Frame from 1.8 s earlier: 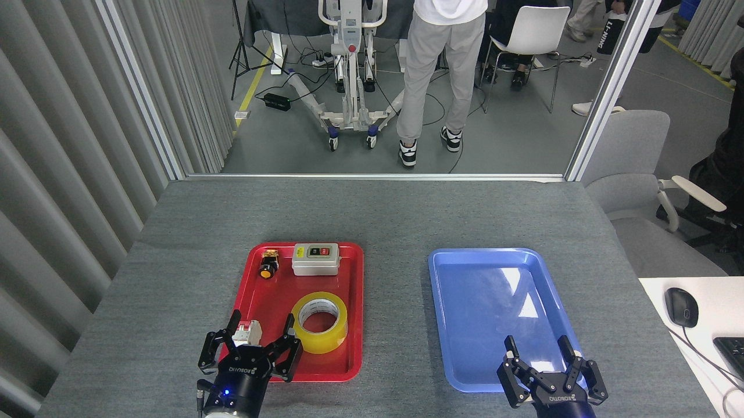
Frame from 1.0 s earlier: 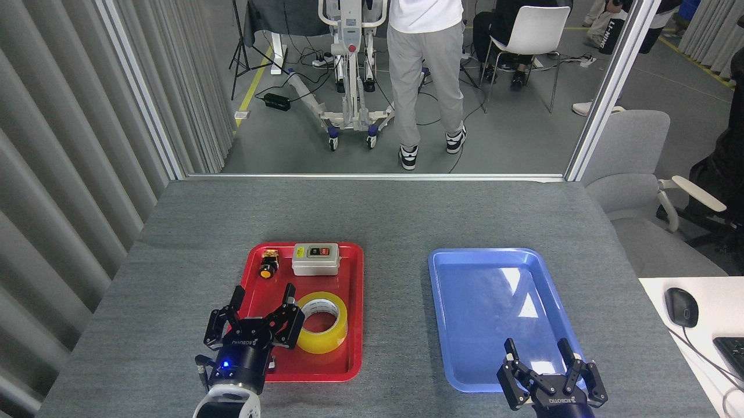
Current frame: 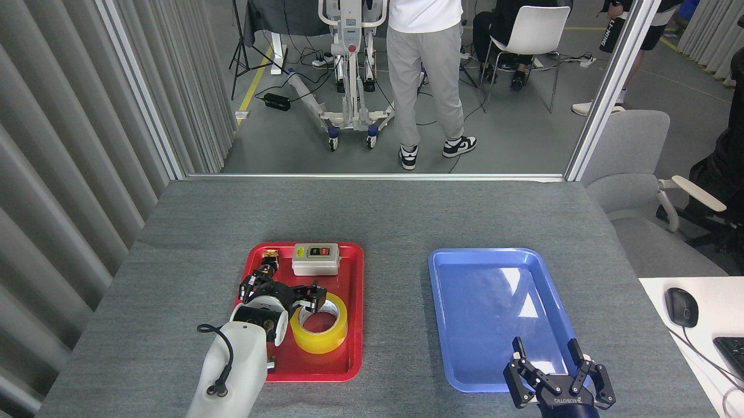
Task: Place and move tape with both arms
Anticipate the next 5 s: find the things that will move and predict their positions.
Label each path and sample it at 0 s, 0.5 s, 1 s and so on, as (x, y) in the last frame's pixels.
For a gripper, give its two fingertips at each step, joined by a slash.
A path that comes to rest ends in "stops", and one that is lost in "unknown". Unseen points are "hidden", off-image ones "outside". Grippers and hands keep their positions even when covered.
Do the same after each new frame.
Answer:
yellow tape roll: (320, 322) (320, 322) (320, 322) (320, 322) (320, 322) (321, 322) (328, 304) (312, 302) (319, 358) (337, 384) (338, 387)
robot's left gripper: (271, 276)/(313, 282) (262, 299)/(304, 305) (270, 304)/(311, 308) (271, 313)/(312, 317) (282, 319)/(317, 322) (291, 318)/(311, 319) (304, 307)/(308, 307) (305, 294)/(305, 294) (311, 353)/(311, 353) (331, 382)/(331, 382) (331, 384)/(331, 384)
robot's right gripper: (568, 340)/(517, 340) (569, 341)/(518, 340) (565, 342)/(514, 341) (563, 343)/(513, 341) (565, 344)/(515, 342) (566, 345)/(516, 343) (565, 345)/(514, 343) (563, 344)/(513, 342) (564, 346)/(513, 345) (534, 355)/(500, 375) (458, 389)/outside

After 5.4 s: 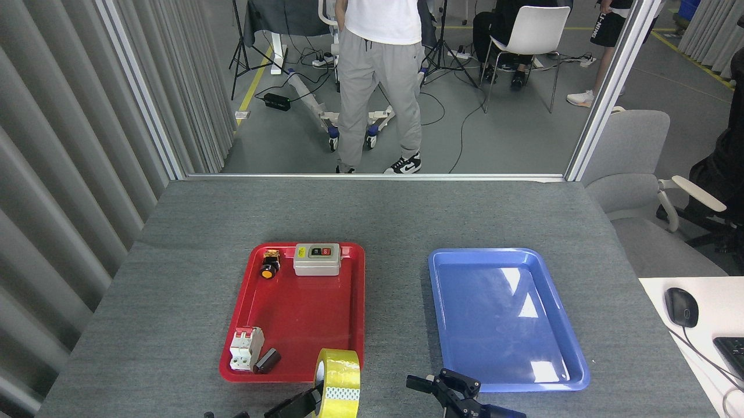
yellow tape roll: (337, 388) (327, 373) (316, 369) (317, 372) (318, 370) (316, 368) (321, 368) (324, 364) (372, 327) (457, 282) (505, 280)
robot's left gripper: (329, 383)/(330, 383) (321, 369)/(321, 369) (316, 365)/(316, 365) (317, 366)/(317, 366) (318, 366)/(318, 366) (317, 367)/(317, 367) (306, 373)/(306, 367) (305, 374)/(305, 367) (289, 359)/(304, 354) (222, 291)/(259, 282) (258, 288)/(297, 282)
robot's right gripper: (406, 383)/outside (369, 382)/outside (351, 369)/outside (331, 372)/outside (309, 376)/(299, 409) (303, 387)/(297, 405) (303, 389)/(298, 407) (304, 388)/(298, 406) (338, 362)/(331, 377) (443, 280)/(431, 285) (500, 278)/(487, 277)

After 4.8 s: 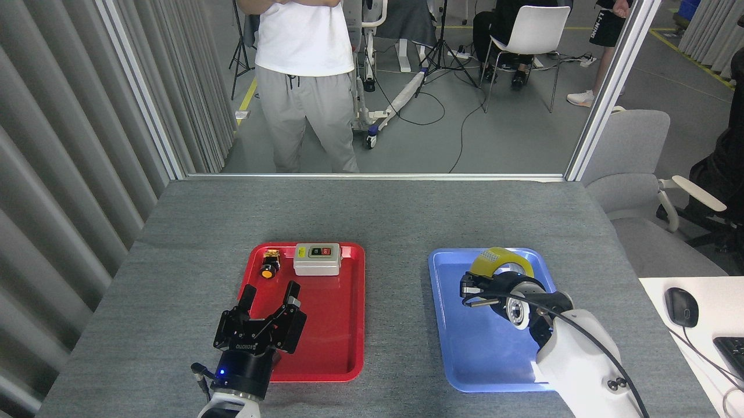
yellow tape roll: (501, 275) (511, 288) (517, 302) (511, 306) (509, 307) stops
robot's left gripper: (251, 282)/(290, 279) (261, 277)/(303, 273) (253, 274)/(299, 275) (262, 274)/(307, 279) (250, 273)/(294, 274) (242, 273)/(286, 274) (239, 274)/(283, 274) (235, 276)/(279, 275) (234, 272)/(278, 272) (229, 272)/(274, 271) (228, 278)/(272, 277)
robot's right gripper: (480, 276)/(467, 277) (494, 283)/(481, 281) (501, 299)/(487, 296) (500, 302)/(484, 299) (498, 304)/(481, 301) (507, 297)/(472, 295) (544, 278)/(503, 277) (566, 272)/(516, 275) (569, 296)/(519, 298) (564, 300)/(514, 301) (564, 299)/(514, 300)

